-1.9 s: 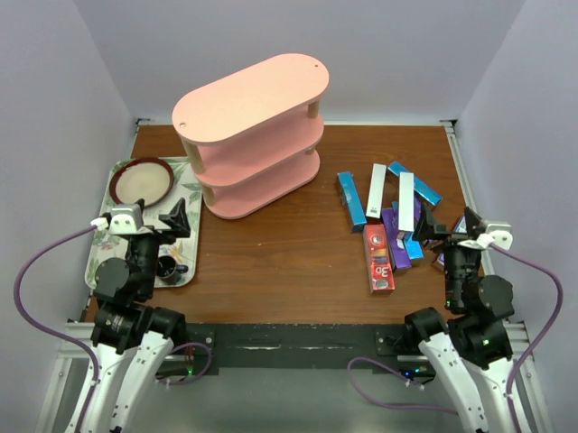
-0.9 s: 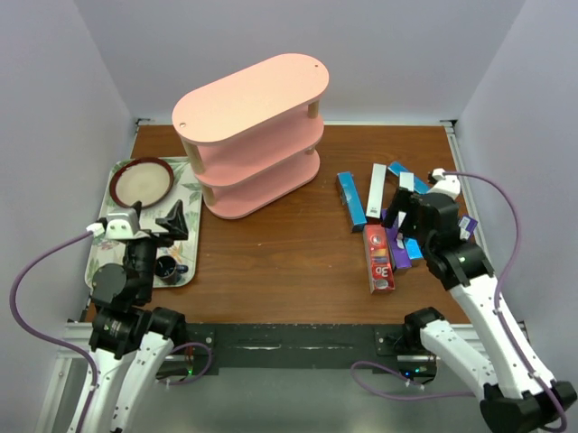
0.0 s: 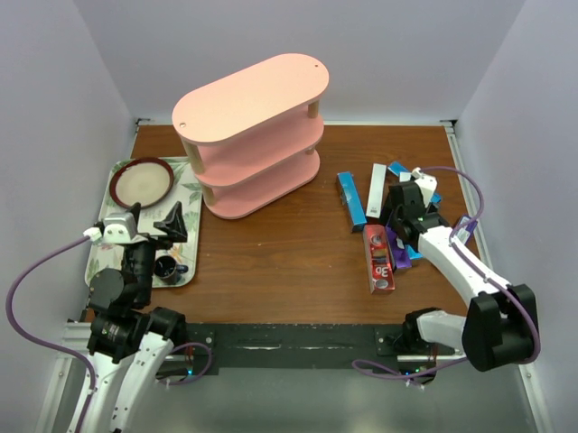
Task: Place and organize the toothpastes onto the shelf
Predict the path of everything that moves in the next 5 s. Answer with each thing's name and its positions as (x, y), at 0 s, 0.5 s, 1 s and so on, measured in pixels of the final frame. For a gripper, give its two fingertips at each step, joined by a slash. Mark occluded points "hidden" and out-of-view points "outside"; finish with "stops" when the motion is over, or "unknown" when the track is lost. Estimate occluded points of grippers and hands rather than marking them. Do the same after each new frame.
silver and red toothpaste box: (406, 205) (406, 205) (406, 205) (375, 187) (317, 204) (267, 201) (245, 194) (237, 190) (241, 195) (245, 196) (240, 193)
robot's right gripper: (390, 218)/(416, 227) (391, 221)/(412, 227) (394, 221)/(407, 225) (372, 214)/(386, 214) (323, 231)/(335, 227) (272, 223)/(283, 217) (252, 215)/(263, 209) (242, 208)/(258, 201) (245, 213)/(264, 204) (252, 213)/(264, 207) (246, 209)/(257, 204)

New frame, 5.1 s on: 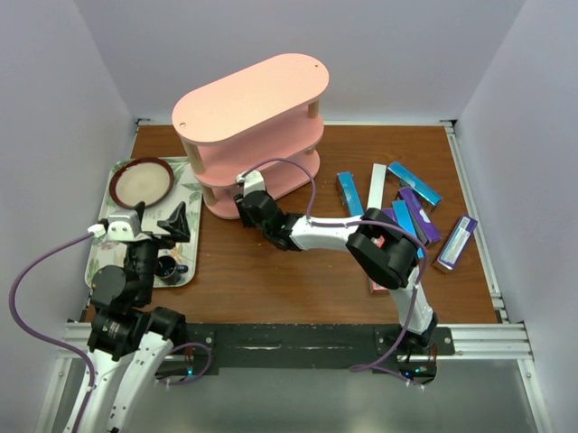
silver and red toothpaste box: (376, 192) (376, 192) (376, 192) (376, 192) (376, 192) (376, 192) (376, 192) (376, 190) (374, 174) (331, 186) (290, 199)
robot's right gripper: (244, 209)/(255, 204) (236, 213)/(263, 201) (279, 220)/(309, 210) (356, 232)/(389, 234) (365, 217)/(392, 223) (362, 204)/(381, 209) (362, 209)/(378, 213) (370, 208)/(382, 211) (367, 203)/(380, 203) (333, 217)/(345, 213) (299, 225)/(310, 219)

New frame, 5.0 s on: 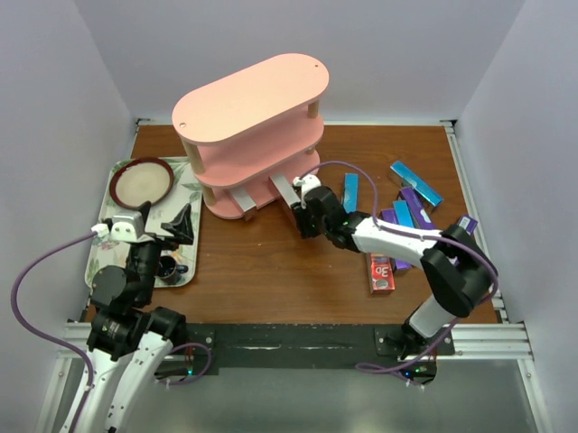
silver and red toothpaste box: (289, 199) (276, 191) (264, 182) stops
robot's right gripper: (299, 225)/(310, 219) (273, 203)/(284, 198) (267, 202)/(281, 195) (268, 203)/(285, 195) (271, 203)/(282, 198) (267, 201)/(278, 195) (263, 201)/(286, 190) (292, 203)/(322, 194) (346, 235)/(379, 232) (362, 250)/(394, 251) (359, 254)/(390, 254)

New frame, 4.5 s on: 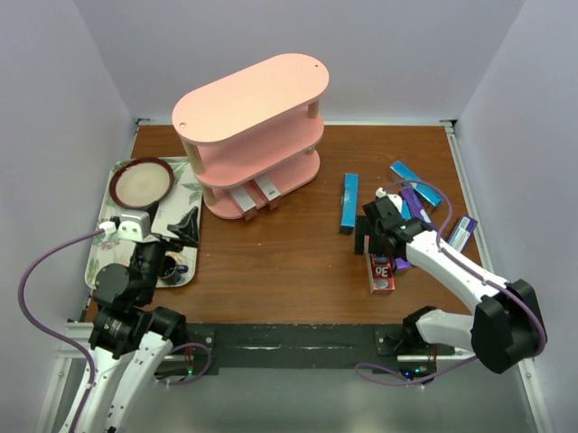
red 3D toothpaste box: (378, 259) (377, 258) (376, 258) (373, 251) (369, 235) (367, 233) (366, 233) (366, 234) (364, 234) stops
robot's left gripper: (158, 201)/(195, 206) (160, 201)/(197, 207) (176, 200)/(211, 211) (216, 201)/(242, 218) (282, 214)/(304, 235) (333, 228)/(358, 250) (344, 234)/(368, 252) (350, 244)/(367, 256) (352, 247)/(366, 256) (351, 250)/(366, 260) (352, 250)/(359, 254)
robot's right gripper: (362, 250)/(394, 252) (359, 254)/(390, 255) (360, 249)/(385, 249) (363, 240)/(382, 241) (363, 221)/(381, 226) (361, 216)/(377, 223) (361, 216)/(376, 223) (359, 216)/(374, 224) (359, 219)/(374, 227) (355, 219)/(369, 227) (350, 216)/(368, 225)

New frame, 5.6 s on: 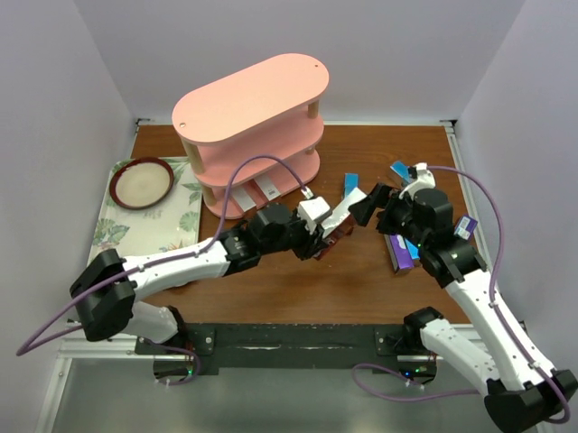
red 3D toothpaste box: (338, 224) (319, 251) (314, 261) (313, 264) (313, 264) (312, 264) (313, 236) (308, 202) (296, 180) (287, 171) (289, 172)
robot's left gripper: (322, 235)/(328, 243) (298, 256)/(300, 266) (294, 259)/(293, 271) (294, 263)/(292, 274) (296, 263)/(294, 274) (295, 248)/(292, 277) (260, 196)/(280, 230) (151, 185)/(194, 185) (141, 188)/(182, 180) stops
robot's right gripper: (350, 207)/(377, 213) (346, 226)/(370, 211) (337, 257)/(347, 229) (332, 280)/(336, 248) (332, 278)/(335, 255) (333, 272)/(335, 258) (328, 248)/(335, 239) (318, 216)/(329, 211) (300, 191)/(311, 186) (290, 180)/(301, 176) (290, 185)/(308, 179)

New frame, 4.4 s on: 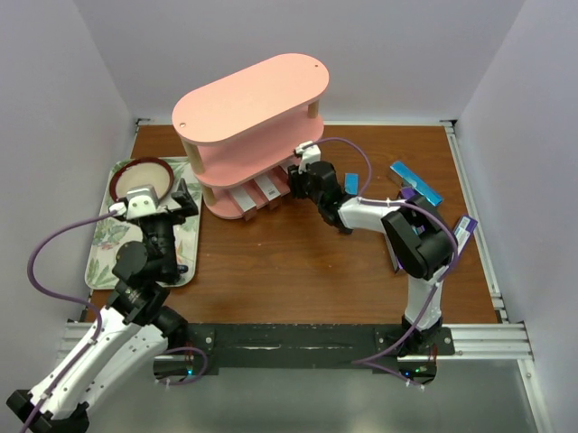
blue toothpaste box: (349, 203) (349, 203) (349, 203) (349, 203) (349, 203) (349, 203) (349, 203) (349, 203) (349, 203) (348, 202) (344, 189)
robot's left gripper: (142, 186)/(181, 178) (144, 185)/(184, 178) (147, 184)/(186, 177) (150, 183)/(189, 177) (150, 183)/(189, 177) (151, 183)/(190, 177) stops
robot's right gripper: (290, 181)/(300, 177) (289, 185)/(307, 178) (293, 190)/(310, 183) (294, 189)/(305, 185) (292, 184)/(302, 179) (289, 185)/(310, 176) (315, 180)/(343, 175) (335, 204)/(362, 205) (338, 216)/(359, 218) (341, 218)/(355, 220) (340, 217)/(352, 218)

